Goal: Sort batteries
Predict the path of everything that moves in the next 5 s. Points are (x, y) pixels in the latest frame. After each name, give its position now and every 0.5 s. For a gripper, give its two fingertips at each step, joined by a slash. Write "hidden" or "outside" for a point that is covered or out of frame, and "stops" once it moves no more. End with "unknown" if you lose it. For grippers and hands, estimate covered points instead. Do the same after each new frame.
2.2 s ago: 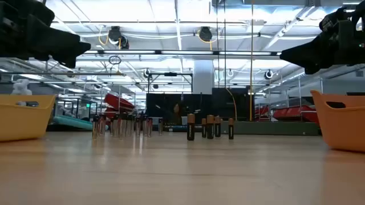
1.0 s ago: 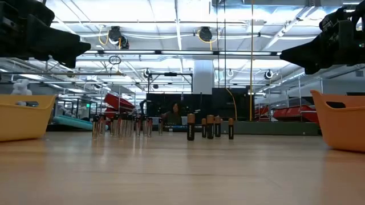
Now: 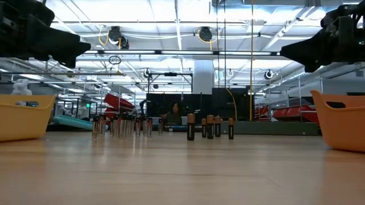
orange plastic basket: (343, 121) (343, 121) (343, 121) (343, 121) (343, 121) (343, 121) (343, 121) (343, 121) (343, 121) (340, 121) (326, 122)
robot's left gripper: (89, 47)/(77, 39) (89, 47)/(77, 39) (90, 33)/(79, 21) (92, 24)/(84, 12) (93, 26)/(87, 16) (95, 23)/(90, 14) (112, 20)/(114, 14) (119, 18)/(124, 13) (119, 17)/(122, 12) (119, 21)/(121, 15) (117, 24)/(120, 19)
robot's right gripper: (284, 48)/(282, 51) (285, 60)/(283, 65) (287, 70)/(284, 75) (280, 76)/(279, 80) (270, 73)/(270, 77) (251, 62)/(251, 66) (236, 56)/(235, 58) (268, 65)/(264, 67) (337, 70)/(322, 74) outside (310, 136)/(307, 133)

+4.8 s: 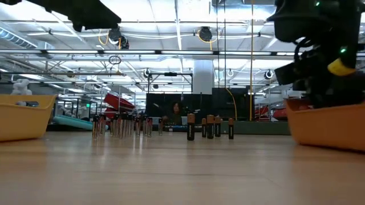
orange plastic basket: (328, 124) (322, 120) (319, 119) stops
black and copper battery: (231, 129) (231, 129) (231, 129) (231, 129) (231, 129) (231, 129) (231, 129) (249, 104) (293, 77) hidden hidden
robot's left gripper: (117, 24)/(121, 19) (117, 25)/(120, 20) (119, 37)/(122, 32) (119, 41)/(122, 37) (119, 43)/(122, 39) stops
robot's right gripper: (328, 136)/(324, 134) (296, 129)/(294, 125) (243, 80)/(241, 81) (243, 115)/(241, 115) (235, 124)/(235, 123) (233, 136)/(232, 135) (233, 139)/(233, 139) (252, 116)/(252, 116) (302, 83)/(296, 85) (240, 97)/(236, 96) (231, 125)/(226, 123)

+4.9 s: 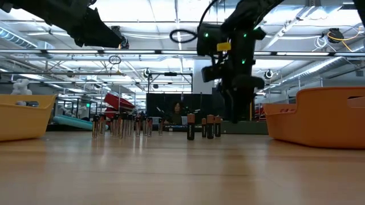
black and copper battery: (218, 126) (220, 124) (222, 122) (223, 120) hidden hidden hidden hidden hidden hidden hidden
black and copper battery: (210, 127) (210, 127) (210, 127) (210, 127) (210, 127) (210, 127) (210, 127) (210, 127) (229, 103) (244, 85) hidden
robot's left gripper: (118, 44)/(121, 40) (118, 46)/(120, 42) (118, 45)/(120, 42) (118, 45)/(120, 42) (118, 45)/(120, 42) (120, 47)/(123, 42) (121, 51)/(123, 47) (120, 53)/(122, 50) (120, 54)/(122, 50) (120, 53)/(118, 47) (119, 57)/(118, 50)
robot's right gripper: (234, 123)/(229, 121) (223, 131)/(218, 128) (220, 133)/(217, 131) (227, 109)/(226, 109) (285, 86)/(282, 86) (226, 83)/(225, 85) (214, 115)/(213, 114) (209, 130)/(209, 129) (218, 134)/(218, 134) (290, 81)/(289, 82) (274, 91)/(272, 89)

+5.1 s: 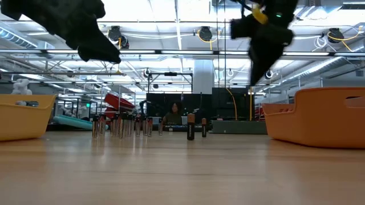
yellow plastic basket: (25, 117) (25, 117) (25, 117) (25, 117) (25, 117) (25, 117) (25, 117) (25, 117) (25, 117) (28, 116) (33, 115)
silver battery with black top: (102, 125) (102, 125) (102, 125) (102, 125) (102, 125) (100, 124) (89, 109) (71, 66) hidden hidden hidden
robot's left gripper: (120, 61)/(120, 54) (106, 84)/(106, 81) (102, 103)/(103, 102) (98, 111)/(95, 110) (103, 124)/(101, 126) (104, 128)/(104, 128) (100, 107)/(100, 107) (38, 76)/(36, 73) (14, 98)/(7, 92) (15, 122)/(9, 123) (39, 125)/(36, 129)
robot's right gripper: (251, 85)/(249, 85) (211, 81)/(212, 82) (207, 88)/(208, 87) (206, 90)/(207, 89) (205, 88)/(206, 87) (205, 88)/(206, 87) (205, 88)/(206, 87) stops

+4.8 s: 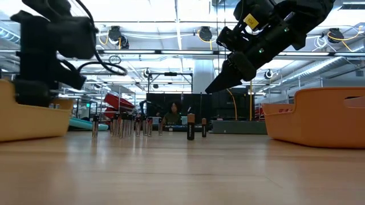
robot's left gripper: (41, 124)/(37, 128) (66, 101)/(65, 102) (100, 100)/(97, 99) (94, 119)/(88, 121) (98, 130)/(94, 133) (86, 133)/(85, 133) (25, 83)/(23, 82) (45, 110)/(37, 112) (66, 95)/(63, 96) (108, 99)/(107, 100) (116, 111)/(114, 113)
robot's right gripper: (207, 91)/(208, 90) (207, 91)/(208, 90) (211, 98)/(212, 97) (212, 98)/(212, 97) (212, 98)/(212, 97) (212, 98)/(212, 97) (211, 96)/(212, 95) stops

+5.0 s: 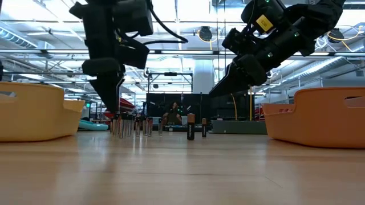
silver battery with black top: (116, 125) (116, 125) (116, 125) (98, 115) (53, 89) hidden hidden hidden hidden hidden hidden
robot's left gripper: (116, 111)/(114, 113) (119, 117)/(118, 119) (120, 120)/(119, 121) (116, 121)/(116, 121) (95, 83)/(95, 82) (63, 81)/(58, 81) (115, 90)/(112, 91) (129, 104)/(127, 105) (131, 117)/(128, 118) (130, 130)/(128, 131) (128, 130)/(127, 131)

